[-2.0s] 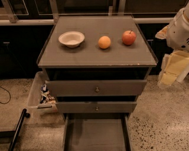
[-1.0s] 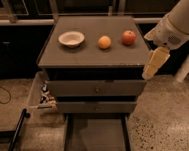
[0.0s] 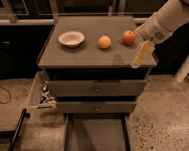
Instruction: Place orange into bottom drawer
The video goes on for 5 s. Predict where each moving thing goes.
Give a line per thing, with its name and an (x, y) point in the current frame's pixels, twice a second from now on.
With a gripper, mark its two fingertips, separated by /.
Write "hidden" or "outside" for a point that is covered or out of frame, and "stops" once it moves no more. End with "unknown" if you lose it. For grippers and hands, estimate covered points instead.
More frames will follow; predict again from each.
robot gripper: (134, 67)/(135, 31) (125, 65)/(128, 31) (118, 61)/(123, 31) (113, 57)/(119, 30) (109, 55)/(116, 30) (107, 54)/(115, 29) (102, 51)/(110, 28) (100, 51)/(108, 29) (99, 53)/(107, 31) (98, 50)/(104, 35) (98, 48)/(100, 38)

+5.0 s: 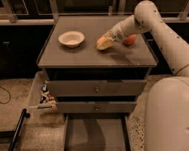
orange: (103, 43) (102, 43) (101, 42) (105, 40) (114, 49) (125, 63) (129, 68) (125, 78) (121, 87) (119, 96) (118, 101)
robot gripper: (98, 48)/(100, 38) (98, 48)/(99, 38) (97, 47)/(99, 37) (100, 46)/(102, 34) (108, 56)/(111, 41) (119, 70)/(122, 54) (123, 76)/(125, 59) (119, 85)/(122, 69) (116, 93)/(119, 79) (115, 103)/(117, 89) (114, 108)/(116, 94)

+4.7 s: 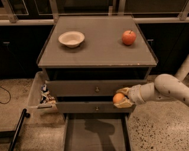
orange: (119, 99) (117, 102) (116, 109) (115, 116) (113, 118) (111, 119) (109, 121) (107, 124) (105, 127) (102, 129) (101, 130)
robot gripper: (115, 105)/(117, 92) (113, 109)/(115, 95) (112, 115)/(114, 102) (111, 122)/(112, 109) (109, 124)/(110, 111) (108, 125)/(109, 113) (107, 127)/(107, 115) (105, 130)/(105, 118) (102, 132)/(103, 121) (100, 135)/(100, 124) (99, 136)/(99, 125)

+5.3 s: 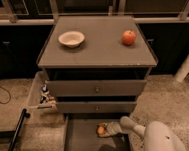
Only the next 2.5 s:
robot gripper: (99, 136)/(99, 125) (99, 138)/(99, 126) (102, 142)/(101, 123) (105, 146)/(103, 120) (112, 148)/(110, 121) (118, 150)/(115, 122)

